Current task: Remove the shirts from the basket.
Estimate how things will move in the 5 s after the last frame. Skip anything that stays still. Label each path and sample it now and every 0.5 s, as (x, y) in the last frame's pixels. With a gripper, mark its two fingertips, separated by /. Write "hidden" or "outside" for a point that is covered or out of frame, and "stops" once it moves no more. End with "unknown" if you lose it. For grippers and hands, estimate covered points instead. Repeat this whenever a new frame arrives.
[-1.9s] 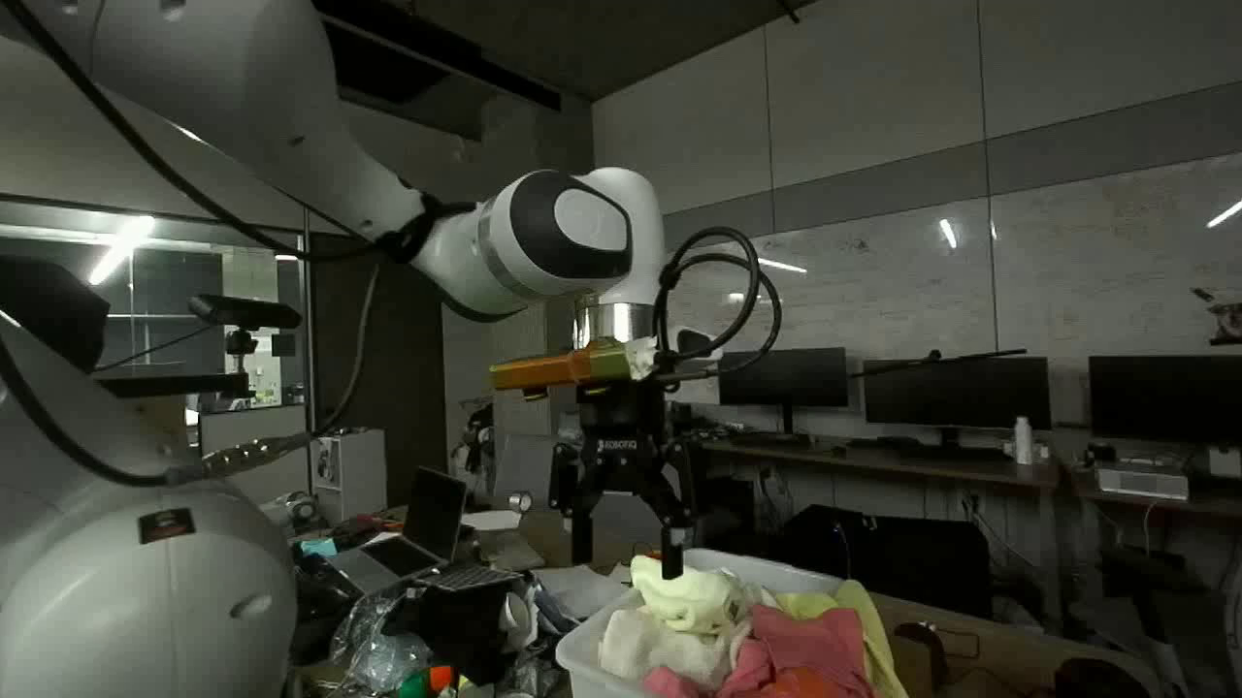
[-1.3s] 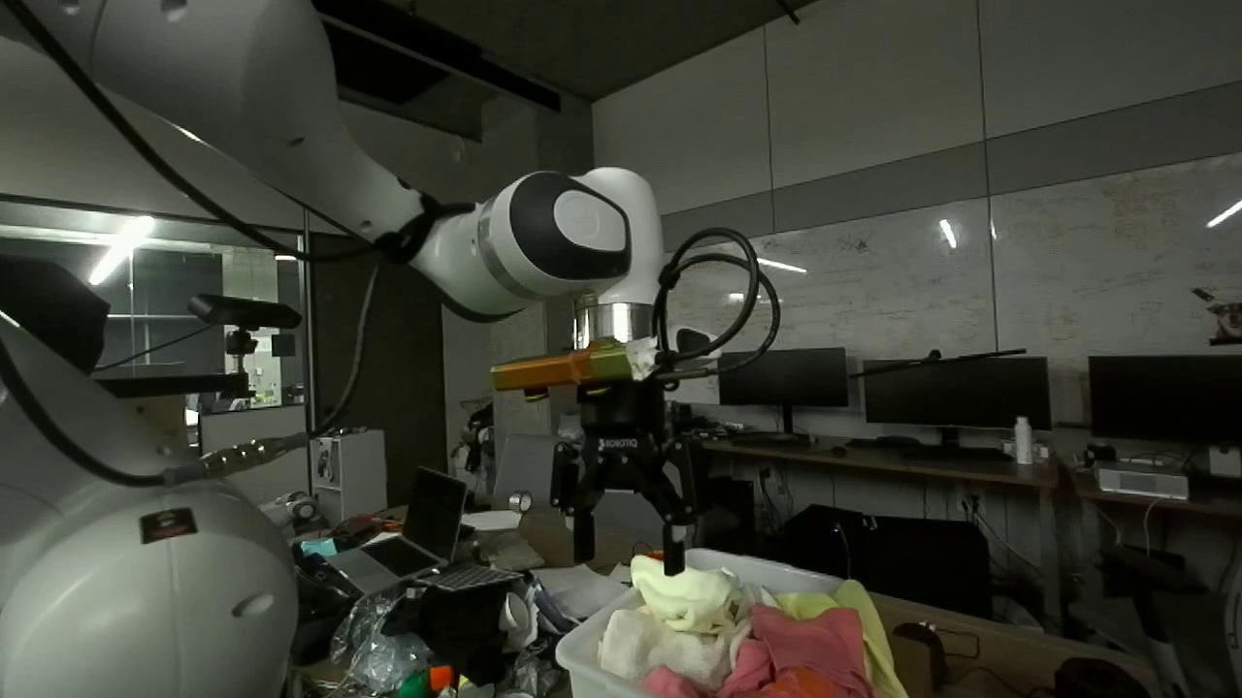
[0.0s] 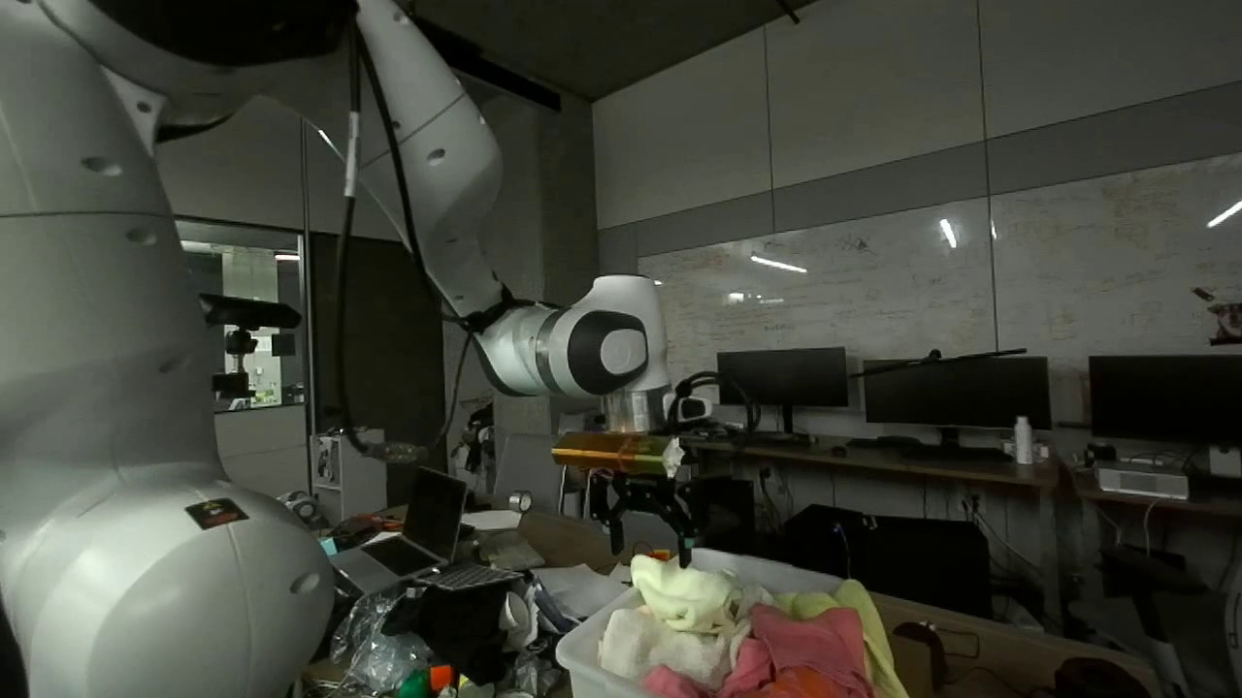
pink shirt with orange print: (780, 663) (780, 663) (780, 663) (780, 666) (780, 668) (777, 667) (765, 647) (727, 585) (678, 552) (616, 541) (545, 531)
white shirt: (673, 646) (673, 646) (674, 646) (680, 652) (685, 655) (692, 651) (694, 617) (697, 580) (674, 556) (624, 542) (550, 537)
pale green shirt: (687, 595) (686, 597) (685, 600) (685, 611) (688, 621) (695, 620) (698, 562) (693, 469) (682, 435) (641, 436) (565, 438)
peach shirt: hidden hidden hidden hidden hidden hidden hidden (747, 667) (726, 650) (688, 626) (633, 606)
gripper: (685, 562)/(622, 552) (706, 619)/(642, 605) (742, 665)/(674, 647) (753, 681)/(685, 661) (740, 688)/(701, 675) (730, 679)/(725, 678) (737, 611)/(732, 610) (703, 484)/(699, 484) (667, 427)/(664, 425) (589, 442)/(587, 440) (524, 439)/(521, 437)

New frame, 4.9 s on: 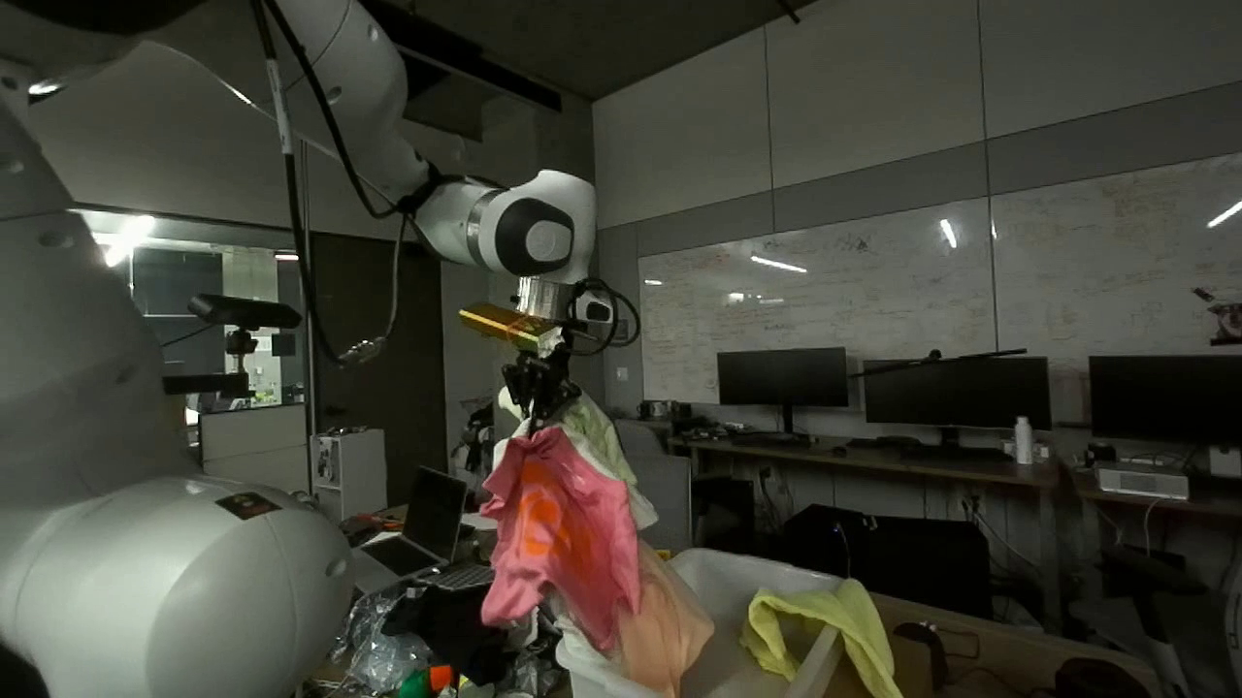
pink shirt with orange print: (563, 535) (497, 519) hidden hidden hidden hidden hidden hidden hidden hidden hidden
white shirt: (569, 539) (500, 532) hidden hidden hidden hidden hidden hidden hidden hidden hidden
pale green shirt: (578, 440) (529, 433) (527, 554) (528, 685) stops
peach shirt: (650, 613) (585, 587) hidden hidden hidden hidden hidden hidden hidden hidden hidden
gripper: (538, 440)/(534, 439) (492, 424)/(488, 422) (501, 403)/(497, 401) (553, 455)/(522, 456) (645, 465)/(592, 482) (735, 494)/(678, 508) (754, 522)/(696, 528) (768, 560)/(709, 560) (816, 603)/(755, 603) (817, 657)/(762, 654) (788, 680)/(767, 678)

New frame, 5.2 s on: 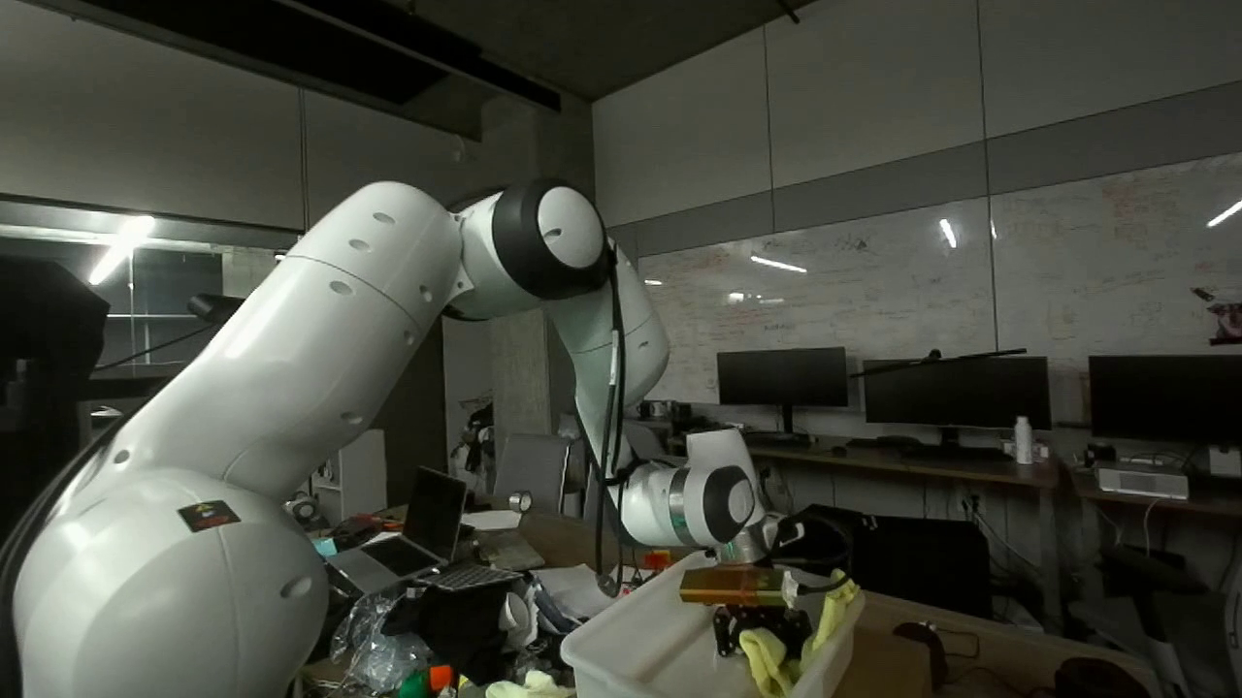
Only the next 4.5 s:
yellow shirt: (801, 638) (803, 611) (777, 562) (719, 529) (599, 528) (523, 546) (538, 600) (552, 655) (555, 686) (553, 694)
gripper: (777, 679)/(770, 678) (797, 599)/(797, 599) (796, 499)/(795, 499) (716, 477)/(716, 477) (587, 487)/(587, 487) (523, 481)/(522, 481) (539, 471)/(539, 471) (579, 479)/(557, 479) (633, 492)/(584, 500) (678, 525)/(620, 540)

